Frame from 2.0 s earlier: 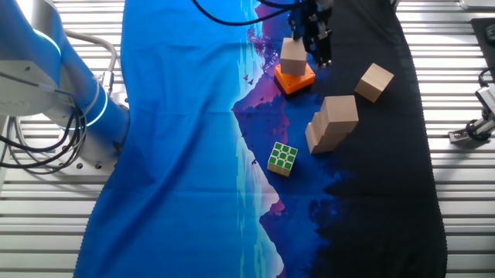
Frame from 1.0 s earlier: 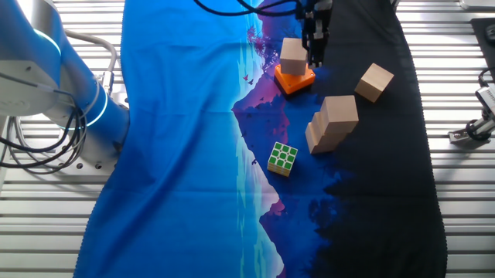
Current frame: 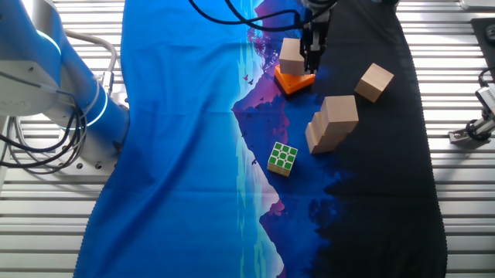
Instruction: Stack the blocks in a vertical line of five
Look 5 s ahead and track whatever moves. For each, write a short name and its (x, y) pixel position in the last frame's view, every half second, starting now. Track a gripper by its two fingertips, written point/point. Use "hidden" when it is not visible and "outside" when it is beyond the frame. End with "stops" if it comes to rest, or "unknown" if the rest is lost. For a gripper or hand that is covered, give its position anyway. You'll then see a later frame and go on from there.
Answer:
wooden cube: (292, 56) (278, 64) (251, 86) (233, 104) stops
wooden cube: (339, 115) (339, 115) (339, 115) (339, 115) (339, 115) (339, 115) (339, 115) (339, 115) (348, 135) (357, 156) (359, 160)
black robot gripper: (309, 73)/(308, 42) (310, 68)/(309, 39) (311, 62)/(310, 36) (311, 61)/(310, 35) (307, 72)/(306, 43) (300, 93)/(299, 59) (299, 97)/(298, 63) (315, 100)/(310, 66) (334, 100)/(328, 64) (354, 100)/(345, 61) (358, 100)/(349, 61)

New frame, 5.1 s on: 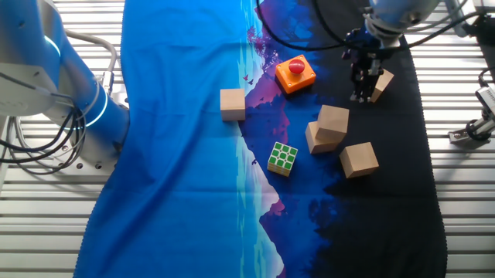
black robot gripper: (358, 100)/(349, 61) (357, 100)/(347, 60) (357, 98)/(347, 59) (359, 97)/(346, 58) (363, 97)/(343, 58) (364, 97)/(341, 59) (360, 107)/(339, 64) (360, 108)/(339, 66) (360, 106)/(338, 63) stops

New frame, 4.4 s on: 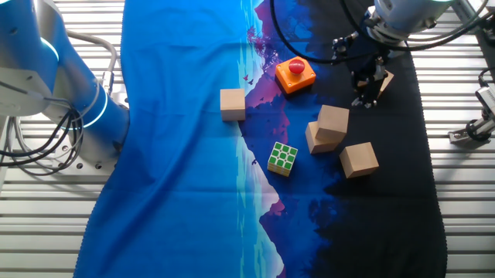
black robot gripper: (360, 104)/(338, 62) (357, 105)/(340, 62) (355, 105)/(341, 61) (353, 106)/(343, 61) (352, 105)/(343, 61) (352, 110)/(344, 65) (354, 117)/(344, 71) (360, 130)/(350, 81) (368, 140)/(356, 91) (374, 151)/(362, 100) (380, 159)/(368, 108)

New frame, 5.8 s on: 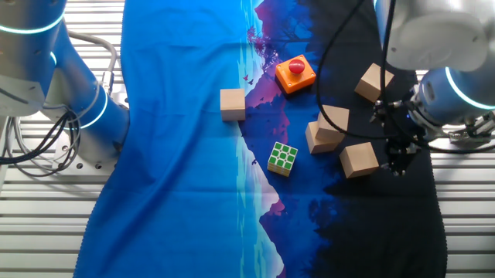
wooden cube: (359, 160) (359, 160) (359, 160) (359, 160) (358, 161) (358, 160) (361, 155) (364, 148) (364, 137) (362, 124) (361, 117)
black robot gripper: (389, 169)/(374, 118) (386, 172)/(372, 122) (381, 174)/(369, 126) (374, 177)/(364, 130) (365, 178)/(359, 140) (364, 176)/(359, 141) (368, 170)/(362, 135) (372, 163)/(366, 128) (373, 152)/(367, 116) (372, 138)/(365, 103) (369, 132)/(364, 96)

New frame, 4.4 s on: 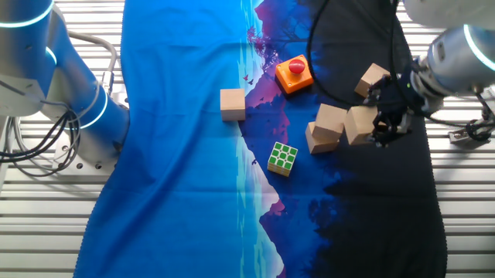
wooden cube: (363, 125) (361, 118) (355, 110) (352, 104) (344, 103) (338, 109) (338, 108) (338, 107) (337, 108) (335, 112) (335, 112)
black robot gripper: (372, 140)/(366, 104) (369, 133)/(364, 97) (362, 125)/(357, 89) (357, 120)/(354, 84) (347, 119)/(346, 82) (342, 124)/(340, 88) (342, 124)/(340, 88) (341, 123)/(339, 87) (340, 124)/(339, 88) stops

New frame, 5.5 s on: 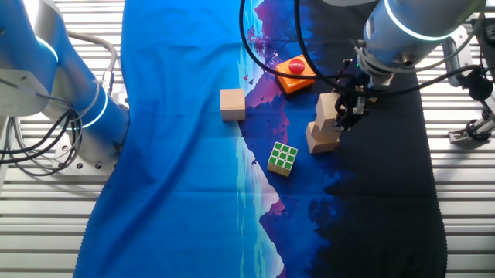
black robot gripper: (336, 126)/(337, 90) (336, 126)/(337, 90) (336, 126)/(337, 90) (336, 126)/(337, 90) (340, 131)/(334, 89) (347, 132)/(334, 84) (350, 119)/(339, 70) (350, 112)/(341, 63) (344, 99)/(341, 53) (343, 91)/(340, 49) (344, 81)/(337, 46)

